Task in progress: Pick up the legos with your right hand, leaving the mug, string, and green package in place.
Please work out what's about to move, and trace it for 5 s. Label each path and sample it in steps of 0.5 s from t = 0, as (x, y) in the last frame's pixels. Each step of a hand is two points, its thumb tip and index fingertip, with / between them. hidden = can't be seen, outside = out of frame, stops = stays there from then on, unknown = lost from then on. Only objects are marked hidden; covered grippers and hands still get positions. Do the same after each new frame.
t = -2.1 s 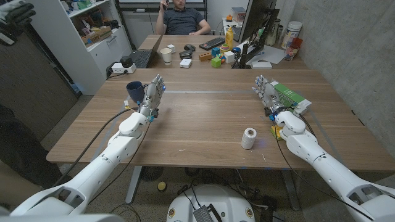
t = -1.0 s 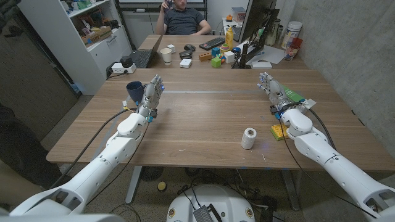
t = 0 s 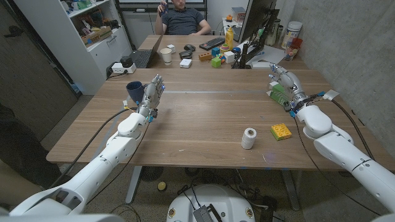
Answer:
right robot hand: (277, 70)/(271, 65) (281, 68)/(276, 62) (286, 66)/(280, 60) (289, 66)/(285, 60) (290, 67)/(289, 62) (290, 71)/(291, 64) (290, 75)/(293, 66) (283, 83)/(288, 72) (280, 92)/(287, 78) (278, 101)/(285, 84) (276, 105)/(281, 91)

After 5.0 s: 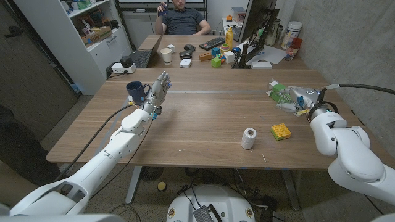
right robot hand: (276, 105)/(281, 91) (275, 111)/(278, 96) (273, 116)/(276, 101) (272, 122)/(276, 108) (270, 128)/(275, 115) (270, 131)/(274, 118) (269, 134)/(274, 120) (268, 138)/(273, 123) (272, 136)/(273, 124) stops

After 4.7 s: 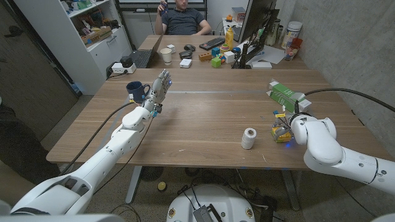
yellow and green lego block: (281, 134) (282, 135) (282, 136) (281, 133) (283, 127) (285, 121) (285, 113) (286, 104) (288, 97) (290, 93) (291, 90)
right robot hand: (275, 136)/(273, 126) (274, 137)/(273, 127) (273, 138)/(273, 127) (273, 135)/(273, 125) (275, 130)/(274, 121) (276, 124)/(276, 116) (277, 116)/(277, 108) (277, 107)/(278, 99) (279, 99)/(280, 91) (281, 95)/(282, 86) (283, 92)/(284, 83)

